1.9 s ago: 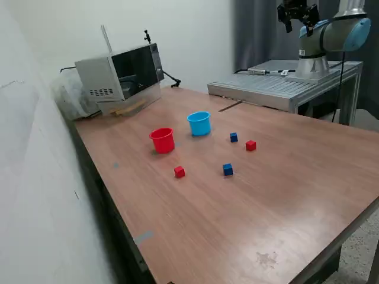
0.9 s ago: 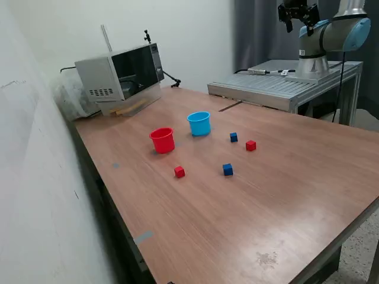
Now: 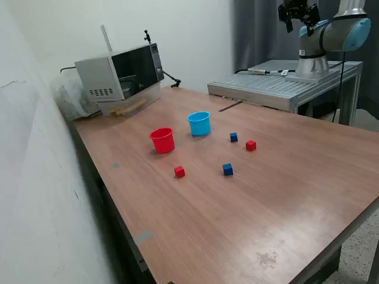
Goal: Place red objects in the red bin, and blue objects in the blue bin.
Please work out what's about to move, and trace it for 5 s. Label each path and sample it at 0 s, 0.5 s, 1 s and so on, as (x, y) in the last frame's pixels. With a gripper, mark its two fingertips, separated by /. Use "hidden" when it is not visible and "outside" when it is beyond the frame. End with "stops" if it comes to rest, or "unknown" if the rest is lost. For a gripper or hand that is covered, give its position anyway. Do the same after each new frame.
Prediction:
gripper: (291, 31)/(310, 34) (291, 31)/(310, 34) (283, 31)/(303, 33) (253, 27)/(272, 28) (242, 57)/(257, 61) (242, 100)/(254, 109) (235, 115)/(243, 126) (228, 123)/(233, 135) (229, 125)/(233, 136) (231, 126)/(236, 137) (233, 134)/(233, 134)

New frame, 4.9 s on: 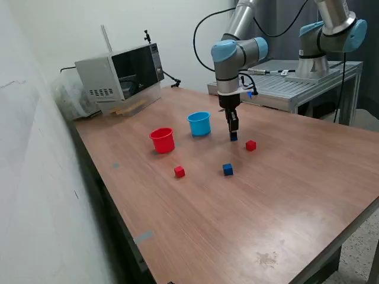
blue cube: (233, 137) (232, 130) (220, 101) (211, 104) (201, 108) hidden hidden hidden hidden hidden hidden
gripper: (233, 134)/(233, 134) (232, 129)/(232, 129) (220, 100)/(220, 100) (204, 98)/(204, 98) (201, 106)/(201, 106) (196, 108)/(196, 108) (194, 101)/(197, 107) (207, 90)/(219, 94) (220, 91)/(234, 95) (224, 139)/(233, 150) (222, 159)/(230, 173)

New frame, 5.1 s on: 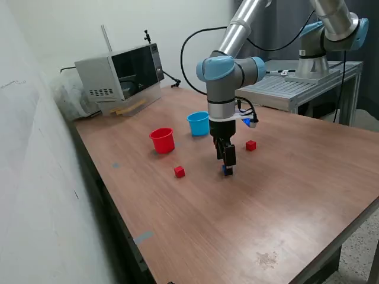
blue cube: (227, 169) (227, 169) (225, 135) (214, 108) (200, 97) (203, 102) (199, 105) hidden hidden hidden hidden
gripper: (221, 159)/(229, 173) (226, 170)/(226, 170) (225, 151)/(225, 151) (210, 106)/(210, 106) (200, 100)/(200, 100) (203, 106)/(203, 106) (198, 108)/(198, 108) (199, 109)/(199, 109) (197, 96)/(202, 102) (214, 89)/(227, 94) (237, 98)/(256, 102)

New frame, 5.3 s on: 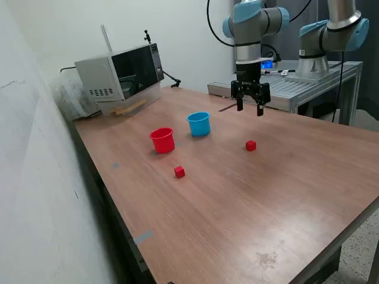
red cube: (250, 146) (250, 146) (250, 146) (249, 144) (244, 130) (207, 108) (174, 105) (164, 112) (161, 117) (161, 119) hidden
gripper: (241, 111)/(260, 116) (245, 129)/(263, 135) (243, 138)/(261, 145) (249, 147)/(249, 147) (245, 132)/(245, 132) (211, 104)/(211, 104) (170, 105)/(170, 105) (163, 112)/(163, 112) (160, 118)/(160, 118) stops

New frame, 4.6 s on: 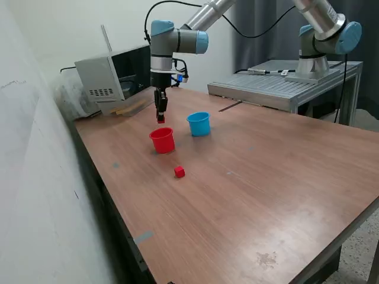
red cube: (179, 172) (179, 172) (179, 172) (179, 172) (179, 172) (179, 172) (179, 172) (179, 172) (175, 161) (169, 143) (162, 124)
gripper: (160, 120)/(160, 120) (160, 120)/(160, 120) (159, 108)/(164, 114) (178, 95)/(193, 99) (182, 112)/(200, 117) (176, 141)/(191, 149) (174, 158)/(188, 168) (178, 169)/(184, 173) (177, 172)/(177, 172) (170, 155)/(170, 155) (161, 126)/(161, 126)

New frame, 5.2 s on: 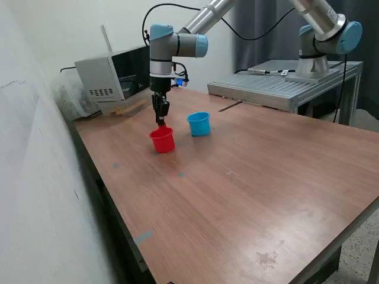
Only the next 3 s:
gripper: (160, 124)/(160, 124) (159, 123)/(159, 123) (163, 110)/(171, 116) (226, 44)/(245, 44) (268, 9)/(291, 5) (284, 9)/(307, 6) (281, 10)/(303, 7)

